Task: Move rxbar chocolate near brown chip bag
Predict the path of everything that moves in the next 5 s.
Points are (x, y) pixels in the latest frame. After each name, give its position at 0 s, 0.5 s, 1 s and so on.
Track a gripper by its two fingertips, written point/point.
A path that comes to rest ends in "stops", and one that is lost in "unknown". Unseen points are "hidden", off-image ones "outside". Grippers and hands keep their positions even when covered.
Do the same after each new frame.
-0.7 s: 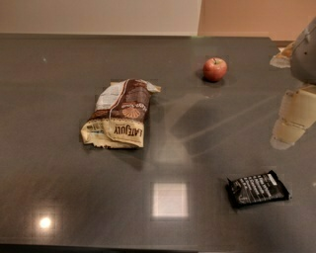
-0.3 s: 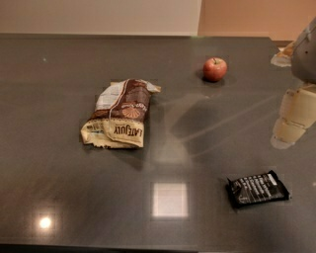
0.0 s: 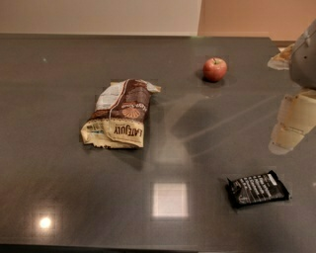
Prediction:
black chocolate RXBAR: (258, 189) (258, 189) (258, 189) (258, 189) (258, 189) (258, 190) (259, 191) (260, 194) (261, 194) (258, 189) (246, 173)
robot gripper: (269, 65)/(276, 151) (262, 83)/(272, 173) (253, 102)/(272, 193) (245, 121)/(274, 212) (243, 139)/(280, 230) (247, 156)/(274, 222) (252, 172)/(268, 213) (256, 180)/(266, 204) (257, 180)/(267, 204) (254, 175)/(263, 198) (243, 160)/(251, 181)

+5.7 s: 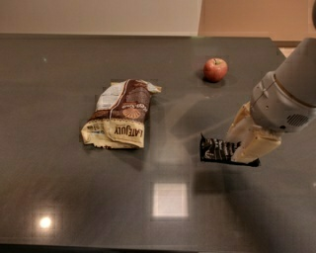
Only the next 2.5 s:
black chocolate RXBAR: (230, 152) (212, 128) (196, 115) (184, 110) (181, 112) (179, 113)
robot gripper: (228, 139)/(234, 159) (213, 116)/(217, 134) (198, 104)/(201, 120) (186, 99)/(189, 115) (183, 101)/(186, 116) (181, 103)/(184, 117)

